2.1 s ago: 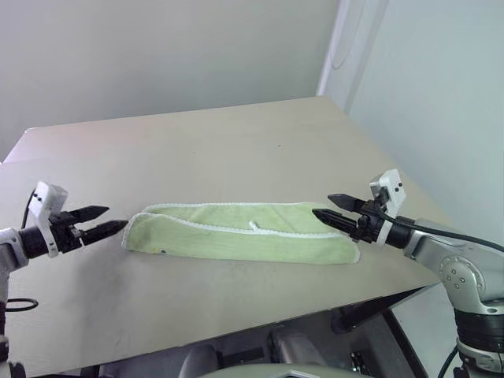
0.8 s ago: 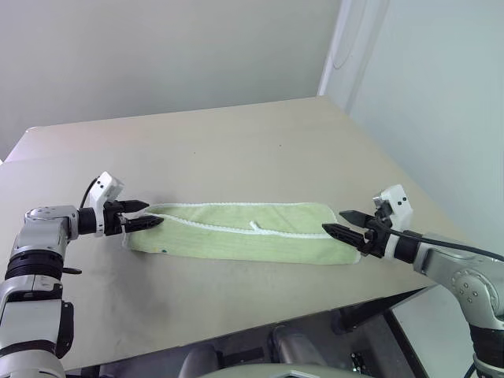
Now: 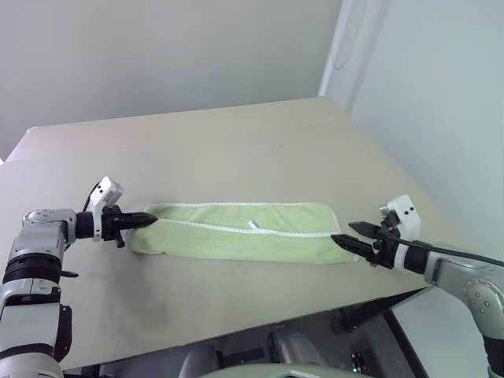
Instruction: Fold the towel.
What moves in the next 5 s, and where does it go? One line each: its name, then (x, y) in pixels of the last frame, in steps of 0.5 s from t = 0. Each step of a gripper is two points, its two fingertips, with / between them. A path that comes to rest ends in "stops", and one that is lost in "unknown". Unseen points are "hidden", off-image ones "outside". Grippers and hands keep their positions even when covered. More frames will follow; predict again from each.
light green towel: (243, 232) (240, 232) (240, 232) (243, 199) (247, 160) (240, 191) (233, 223) (233, 232) (240, 225) (244, 221) (244, 221)
left gripper: (156, 217)/(157, 219) (154, 217)/(155, 219) (154, 220)/(155, 223) (149, 173)/(150, 176) (142, 118)/(143, 121) (133, 167)/(135, 170) (124, 215)/(126, 218) (129, 220)/(132, 222) (145, 197)/(149, 201) (144, 189)/(156, 200) (145, 188)/(163, 204)
right gripper: (348, 224)/(331, 236) (350, 230)/(333, 239) (344, 233)/(330, 241) (346, 184)/(341, 187) (355, 122)/(353, 124) (351, 175)/(348, 178) (347, 228)/(343, 231) (345, 234)/(341, 238) (345, 210)/(340, 212) (342, 204)/(330, 210) (342, 202)/(317, 214)

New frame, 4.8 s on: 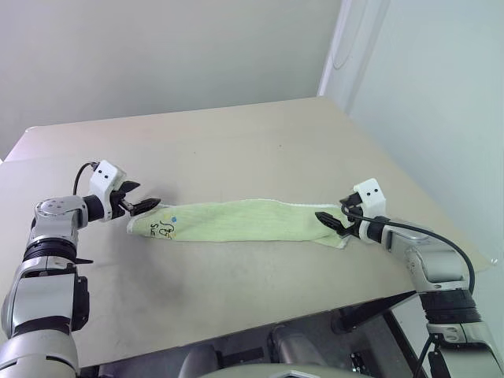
light green towel: (243, 221) (244, 222) (244, 222) (244, 222) (244, 222) (244, 222) (243, 222) (238, 221) (235, 220) (235, 221) (229, 222)
left gripper: (141, 184)/(161, 200) (152, 194)/(168, 210) (161, 202)/(171, 212) (160, 202)/(164, 206) (157, 194)/(169, 205) (161, 202)/(169, 209) (162, 205)/(166, 208) (157, 196)/(159, 198) (144, 183)/(158, 192) (138, 177)/(158, 192) (178, 201)/(186, 224)
right gripper: (339, 201)/(315, 213) (345, 204)/(320, 215) (348, 207)/(324, 218) (349, 208)/(325, 218) (349, 206)/(326, 216) (350, 206)/(327, 216) (351, 206)/(328, 216) (351, 206)/(328, 217) (353, 204)/(327, 212) (360, 203)/(337, 197) (328, 245)/(319, 226)

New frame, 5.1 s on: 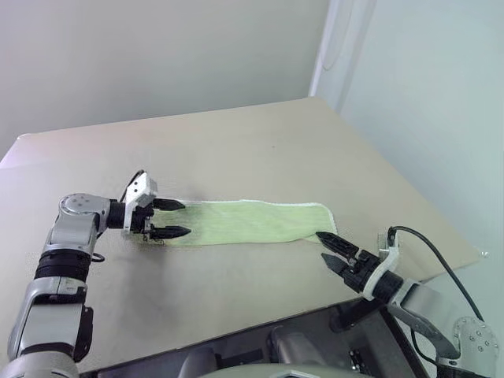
light green towel: (228, 222) (226, 222) (226, 220) (246, 219) (266, 217) (259, 219) (256, 220) stops
left gripper: (186, 206)/(191, 231) (198, 228)/(199, 256) (197, 225)/(200, 253) (196, 219)/(200, 246) (195, 213)/(200, 238) (193, 212)/(199, 236) (192, 212)/(199, 236) (192, 212)/(198, 236) (183, 214)/(193, 232) (171, 216)/(184, 225) (176, 221)/(182, 223)
right gripper: (321, 254)/(316, 232) (323, 243)/(315, 220) (320, 235)/(311, 210) (329, 218)/(323, 202) (338, 200)/(334, 193) (298, 218)/(293, 213) (290, 217)/(270, 224) (304, 202)/(282, 209) (302, 197)/(280, 203) (300, 191)/(278, 196) (301, 191)/(277, 198)

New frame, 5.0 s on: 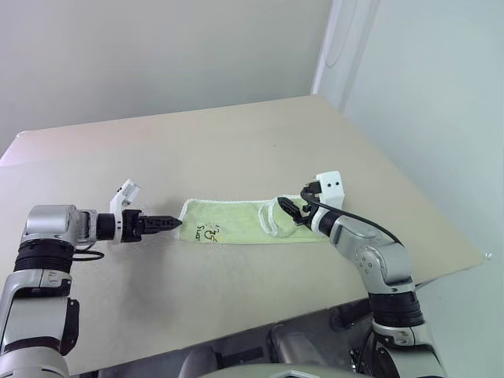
light green towel: (255, 220) (255, 220) (256, 220) (252, 219) (228, 227) (236, 222) (247, 220) (261, 223) (266, 226) stops
left gripper: (176, 221)/(182, 223) (180, 233)/(194, 224) (194, 238)/(204, 228) (192, 232)/(195, 229) (162, 239)/(165, 239) (182, 219)/(185, 219) (208, 209)/(211, 210) (248, 221)/(250, 223) (271, 217)/(273, 235) (259, 210)/(262, 232) (247, 204)/(252, 230)
right gripper: (301, 191)/(277, 198) (304, 192)/(280, 198) (306, 193)/(282, 198) (305, 195)/(281, 200) (287, 208)/(265, 217) (285, 219)/(268, 237) (290, 226)/(273, 248) (306, 232)/(286, 250) (307, 231)/(286, 248) (294, 222)/(273, 238) (281, 213)/(261, 228)

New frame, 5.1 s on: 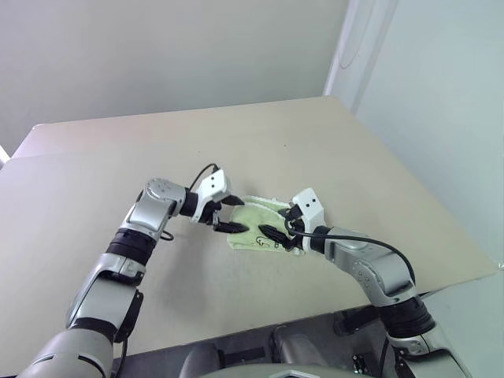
light green towel: (268, 225) (268, 225) (269, 225) (269, 225) (269, 225) (269, 225) (269, 224) (274, 211) (303, 172) (351, 195) (342, 208)
left gripper: (245, 203)/(250, 229) (245, 214)/(250, 238) (239, 209)/(245, 232) (224, 205)/(230, 229) (216, 209)/(222, 233) (215, 209)/(222, 232) (214, 209)/(221, 232) (216, 208)/(223, 231) (216, 210)/(222, 232) (219, 207)/(225, 229) (220, 204)/(227, 227)
right gripper: (278, 211)/(258, 226) (282, 214)/(262, 230) (286, 202)/(266, 219) (283, 202)/(267, 228) (273, 226)/(265, 261) (276, 218)/(267, 252) (277, 209)/(269, 243) (281, 218)/(278, 222) (315, 178)/(312, 180) (356, 200)/(353, 203) (354, 209)/(338, 219)

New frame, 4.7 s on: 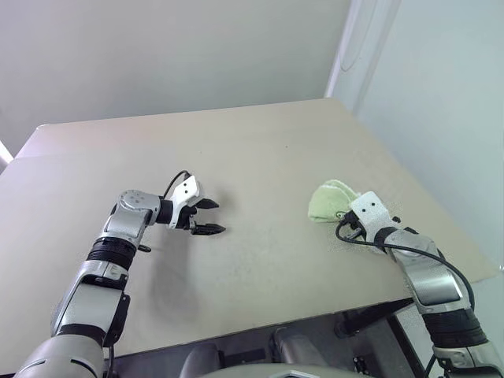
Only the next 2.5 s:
left gripper: (220, 206)/(226, 228) (220, 203)/(228, 226) (218, 201)/(226, 223) (215, 199)/(224, 220) (214, 195)/(223, 217) (212, 192)/(220, 216)
right gripper: (346, 213)/(342, 217) (358, 206)/(335, 221) (351, 204)/(327, 215) (344, 201)/(320, 209) (348, 193)/(321, 200) (341, 191)/(315, 200)

